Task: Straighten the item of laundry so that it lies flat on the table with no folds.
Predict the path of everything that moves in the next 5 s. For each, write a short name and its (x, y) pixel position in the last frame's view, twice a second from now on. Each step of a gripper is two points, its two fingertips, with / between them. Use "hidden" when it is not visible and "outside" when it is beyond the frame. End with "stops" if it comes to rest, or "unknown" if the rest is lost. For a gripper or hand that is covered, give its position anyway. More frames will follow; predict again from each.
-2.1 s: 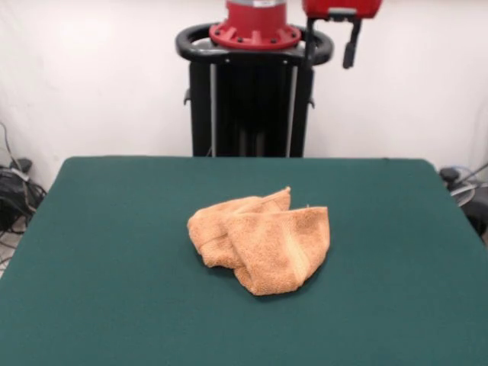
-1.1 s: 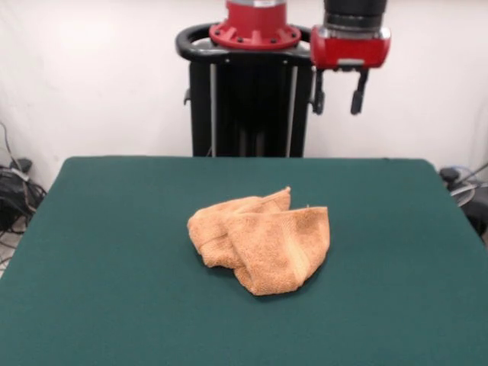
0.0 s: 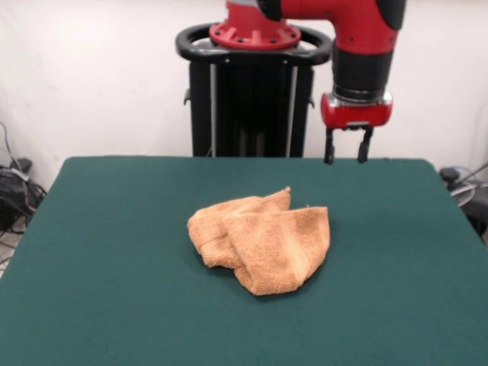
gripper: (359, 159)/(336, 161) (366, 164)/(343, 167) (371, 181)/(348, 183) (370, 182)/(347, 184) (360, 183)/(336, 184) (358, 180)/(333, 182) (358, 180)/(333, 181) (356, 182)/(332, 183) (350, 182)/(328, 184) (347, 179)/(326, 182) (345, 180)/(324, 182)

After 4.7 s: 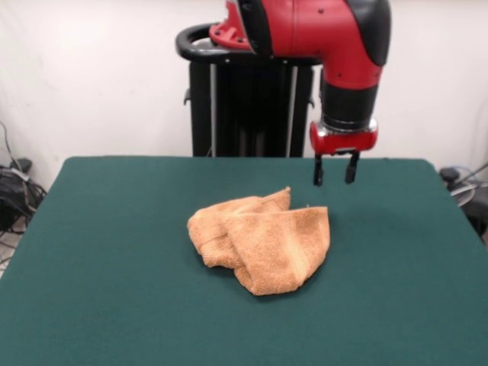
gripper: (346, 179)/(325, 182) (340, 180)/(319, 182) (323, 179)/(301, 181) (320, 176)/(298, 178) (320, 167)/(298, 170) (306, 168)/(286, 171) (310, 168)/(290, 171) (322, 167)/(302, 171) (319, 168)/(300, 171) (308, 168)/(287, 171) (323, 167)/(303, 170)

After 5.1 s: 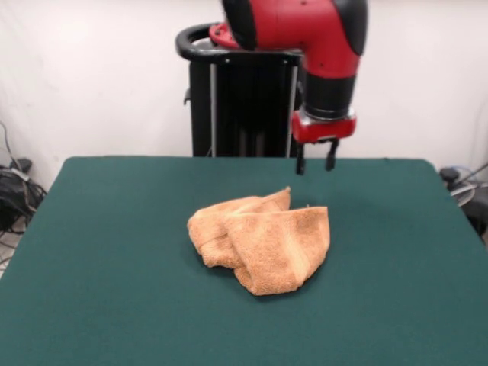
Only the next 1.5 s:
gripper: (330, 166)/(311, 170) (351, 168)/(334, 174) (359, 170)/(342, 176) (363, 171)/(346, 176)

